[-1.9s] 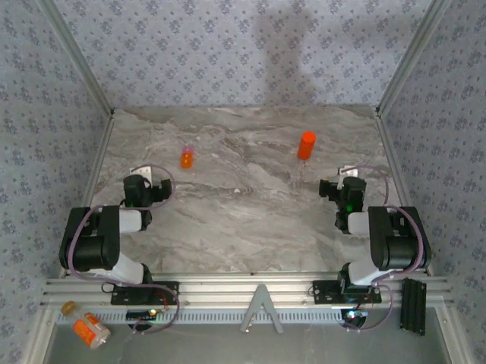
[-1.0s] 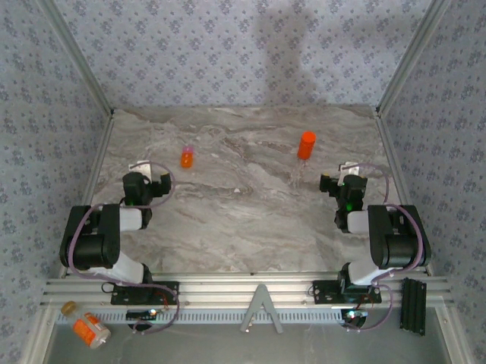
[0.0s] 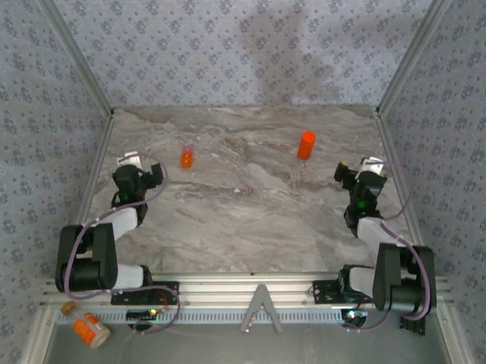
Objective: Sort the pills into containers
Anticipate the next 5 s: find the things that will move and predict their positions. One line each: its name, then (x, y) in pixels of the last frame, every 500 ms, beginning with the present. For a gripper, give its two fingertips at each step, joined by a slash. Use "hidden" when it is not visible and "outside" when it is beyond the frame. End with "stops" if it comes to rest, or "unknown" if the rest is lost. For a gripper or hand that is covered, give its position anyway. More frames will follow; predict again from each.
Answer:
orange and pink pill organizer: (187, 157) (187, 157) (187, 157) (189, 158) (200, 164) (215, 171) (234, 182) (241, 187) stops
robot's left gripper: (127, 171)/(153, 165) (136, 148)/(160, 138) (171, 154)/(192, 147) (179, 152)/(199, 144) (194, 155)/(214, 149) (213, 165)/(234, 161) (239, 173)/(259, 171) (229, 163)/(249, 159) (183, 174)/(203, 162) (177, 187)/(196, 174) (177, 187)/(196, 173)
robot's right gripper: (346, 163)/(373, 172) (338, 143)/(360, 157) (274, 180)/(300, 181) (281, 192)/(308, 191) (283, 192)/(311, 192) (282, 192)/(309, 192) (281, 195)/(308, 195) (276, 197)/(302, 197) (244, 167)/(261, 167) (233, 168)/(248, 169) (234, 175)/(249, 176)

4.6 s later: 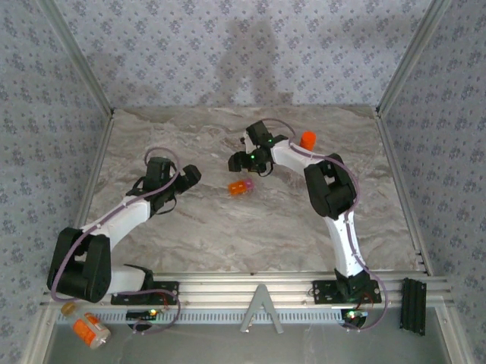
orange and pink pill organizer: (241, 187) (238, 191) (235, 194) (234, 195) (233, 197) (231, 201) stops
robot's right gripper: (232, 169)/(247, 170) (235, 176)/(250, 177) (231, 190)/(245, 189) (227, 184)/(243, 181) (229, 196)/(244, 192) (221, 208)/(237, 201) (224, 208)/(242, 199) (225, 211)/(241, 204) stops

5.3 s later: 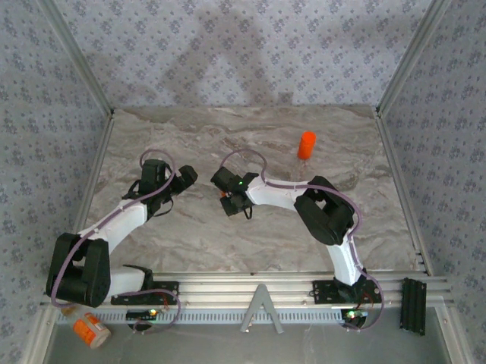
orange and pink pill organizer: (229, 202) (236, 194) (242, 186) (245, 182) (245, 182) (245, 181) (246, 181) (246, 181) (246, 189) (246, 202) (248, 209)
robot's left gripper: (174, 188)/(192, 174) (183, 186)/(197, 169) (215, 178)/(220, 161) (232, 180)/(237, 164) (235, 177)/(239, 162) (234, 178)/(239, 163) (236, 177)/(241, 163) (239, 175)/(244, 160) (223, 167)/(230, 152) (202, 176)/(215, 158) (200, 180)/(213, 163)
robot's right gripper: (230, 208)/(240, 203) (237, 199)/(247, 195) (242, 193)/(251, 189) (242, 192)/(251, 189) (242, 192)/(250, 189) (242, 192)/(251, 189) (241, 191)/(250, 188) (242, 191)/(250, 188) (244, 199)/(253, 194) (250, 217)/(257, 210) (249, 222)/(260, 208)

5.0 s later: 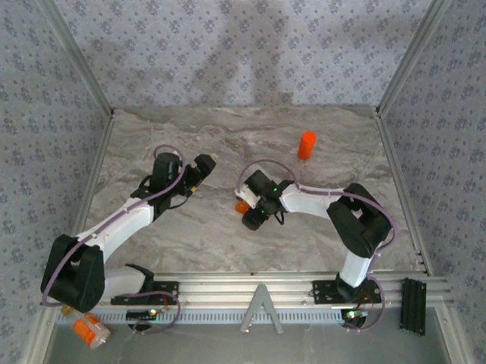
robot's left gripper: (200, 180)/(213, 163) (200, 181)/(214, 164) (205, 179)/(222, 165) (213, 189)/(238, 193) (219, 204)/(240, 219) (221, 202)/(242, 218) (223, 206)/(243, 221) (224, 199)/(245, 214) (219, 191)/(240, 206) (215, 189)/(237, 202) (219, 202)/(238, 216)
robot's right gripper: (249, 222)/(260, 208) (260, 216)/(273, 203) (266, 197)/(284, 191) (263, 197)/(281, 198) (260, 202)/(278, 203) stops

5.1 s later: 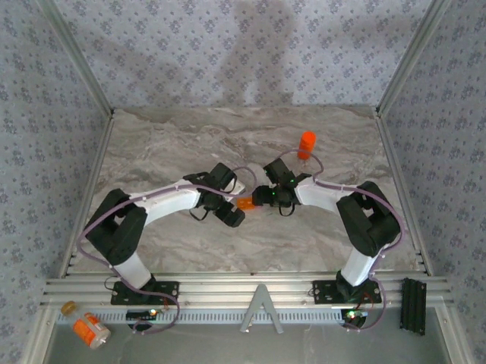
robot's left gripper: (219, 205)/(238, 219) (222, 204)/(240, 219) (220, 196)/(239, 211) (222, 187)/(241, 202) (220, 180)/(239, 193) (218, 180)/(238, 193) (221, 174)/(242, 185) (218, 183)/(240, 184) (223, 199)/(244, 196) (233, 208)/(254, 206) (236, 209)/(257, 207)
robot's right gripper: (257, 200)/(274, 201) (256, 200)/(273, 201) (256, 200)/(273, 201) (256, 200)/(273, 201) (255, 200)/(272, 200) (255, 199)/(272, 200) (255, 199)/(272, 200) (258, 198)/(276, 199) (260, 198)/(276, 200) (266, 197)/(281, 200) (274, 195)/(289, 199)

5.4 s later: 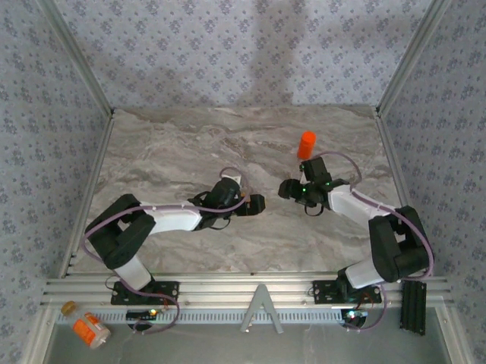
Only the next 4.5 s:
robot's left gripper: (241, 204)/(262, 202) (239, 206)/(261, 205) (240, 208)/(262, 207) (246, 203)/(268, 202) (241, 196)/(264, 196) (213, 182)/(237, 180) (181, 173)/(205, 165) (189, 176)/(212, 167) (194, 172)/(215, 163) (197, 170)/(218, 160)
robot's right gripper: (282, 192)/(297, 197) (283, 192)/(298, 197) (284, 192)/(299, 198) (286, 192)/(301, 198) (294, 187)/(312, 194) (305, 156)/(330, 165) (303, 131)/(325, 139) (298, 137)/(319, 141) (298, 146)/(315, 149) (299, 142)/(315, 146)

